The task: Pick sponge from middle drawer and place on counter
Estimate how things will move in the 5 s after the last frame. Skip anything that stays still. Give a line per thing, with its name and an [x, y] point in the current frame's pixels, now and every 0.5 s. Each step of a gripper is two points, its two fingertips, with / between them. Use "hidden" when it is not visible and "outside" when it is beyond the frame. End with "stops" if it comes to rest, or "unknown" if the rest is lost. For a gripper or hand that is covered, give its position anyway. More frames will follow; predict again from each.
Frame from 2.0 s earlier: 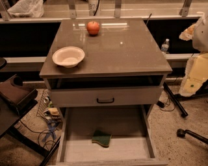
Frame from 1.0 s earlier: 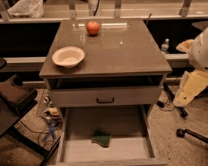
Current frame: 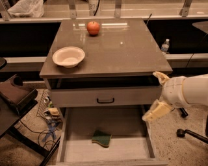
robot gripper: [153, 74]/[143, 119] [148, 76]/[134, 117] [144, 83]/[131, 123] [131, 100]/[121, 138] [122, 110]/[113, 146] [113, 118]/[106, 152] [108, 121]/[101, 154] [108, 122]/[101, 154] [107, 123]/[100, 155] stops

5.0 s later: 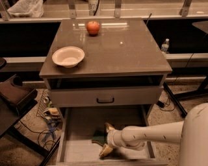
green and yellow sponge: [102, 138] [101, 138] [101, 138] [100, 138] [101, 137] [102, 135] [103, 134] [110, 126] [116, 115] [120, 104] [121, 98]
robot gripper: [106, 124]/[100, 156] [103, 129]/[99, 149] [102, 131]/[99, 146] [101, 131]/[99, 145] [102, 130]/[99, 144] [104, 129]/[101, 142] [106, 127]/[102, 141] [113, 120]/[109, 134] [120, 108]/[115, 123] [124, 98]/[119, 113] [125, 91]/[119, 106]

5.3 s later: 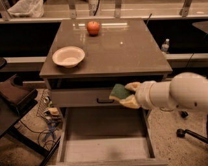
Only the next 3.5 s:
green and yellow sponge: [121, 93] [127, 75] [129, 63] [130, 53] [130, 44] [127, 46] [125, 47] [124, 49]
robot gripper: [125, 87]/[120, 101] [132, 68]/[127, 82] [134, 56]/[129, 68] [135, 47]/[130, 58] [135, 38]/[131, 48] [132, 40]/[127, 50] [129, 41]/[125, 52] [128, 42]/[124, 53]

